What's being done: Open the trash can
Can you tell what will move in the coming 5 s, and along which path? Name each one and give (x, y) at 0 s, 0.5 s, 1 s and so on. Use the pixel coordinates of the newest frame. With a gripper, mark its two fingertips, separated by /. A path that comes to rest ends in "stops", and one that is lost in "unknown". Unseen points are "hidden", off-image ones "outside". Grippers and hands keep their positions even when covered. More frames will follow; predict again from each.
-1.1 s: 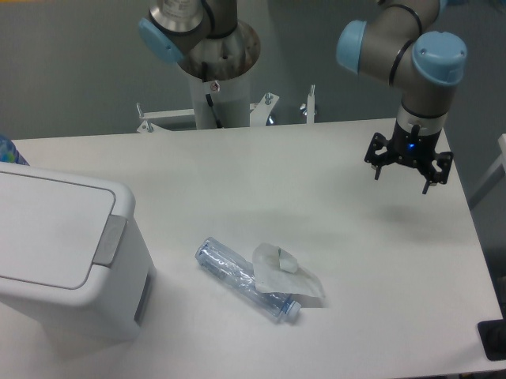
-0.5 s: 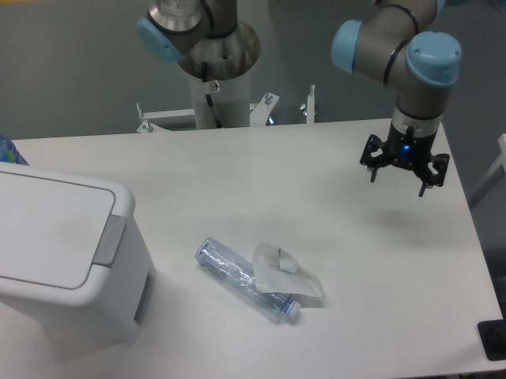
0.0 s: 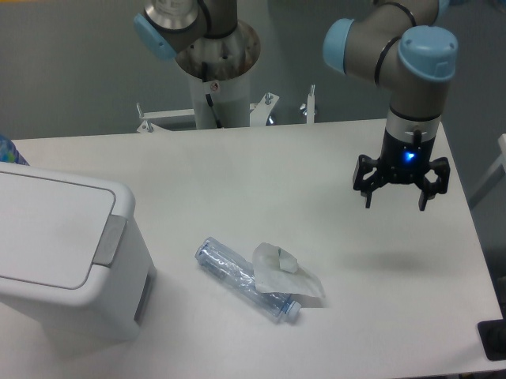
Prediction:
gripper: (422, 206)/(371, 205) (390, 232)/(334, 234) (323, 250)/(263, 246) (254, 244)/(191, 233) (220, 248)/(157, 237) (184, 261)/(121, 248) (183, 262)/(121, 249) (181, 258)/(119, 245) stops

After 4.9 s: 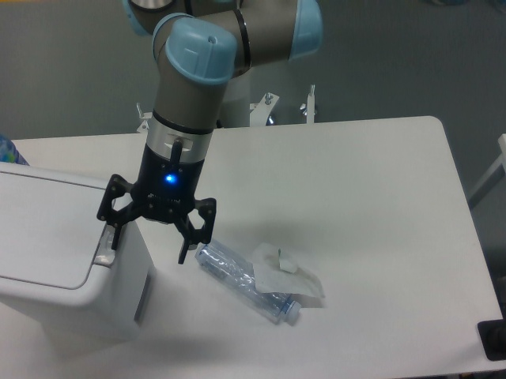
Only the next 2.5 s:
gripper: (179, 260)/(118, 247) (179, 260)/(118, 247) (179, 259)/(118, 246) (199, 259)/(137, 247) (319, 246)/(259, 244) (425, 222)/(369, 221)

